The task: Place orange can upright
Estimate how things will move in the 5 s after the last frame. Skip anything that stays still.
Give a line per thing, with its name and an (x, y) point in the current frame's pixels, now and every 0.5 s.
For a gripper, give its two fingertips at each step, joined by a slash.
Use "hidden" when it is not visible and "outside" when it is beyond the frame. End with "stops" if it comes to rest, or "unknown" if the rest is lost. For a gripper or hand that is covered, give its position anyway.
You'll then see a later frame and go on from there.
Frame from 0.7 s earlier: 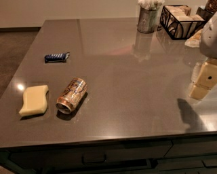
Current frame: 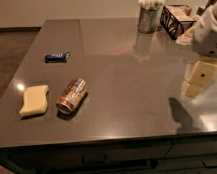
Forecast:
orange can: (72, 96) (72, 96) (72, 96) (72, 96) (72, 96) (72, 96) (72, 96) (74, 97) (75, 94) (79, 85) (85, 74)
robot gripper: (185, 99)/(177, 41) (164, 98)/(148, 42) (143, 98)/(120, 43) (121, 99)/(93, 52) (109, 103)/(73, 64) (101, 110)/(58, 78) (97, 115)/(52, 87) (86, 113)/(59, 95) (81, 108)/(62, 93) (80, 98)/(66, 84) (83, 85)/(73, 70)

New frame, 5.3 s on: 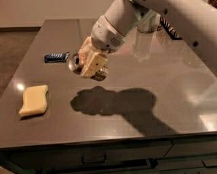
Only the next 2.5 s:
robot gripper: (84, 76)/(78, 62) (82, 72)/(79, 58) (80, 68)/(81, 55) (80, 67)/(82, 55) (80, 68)/(82, 57) (79, 70)/(82, 59)

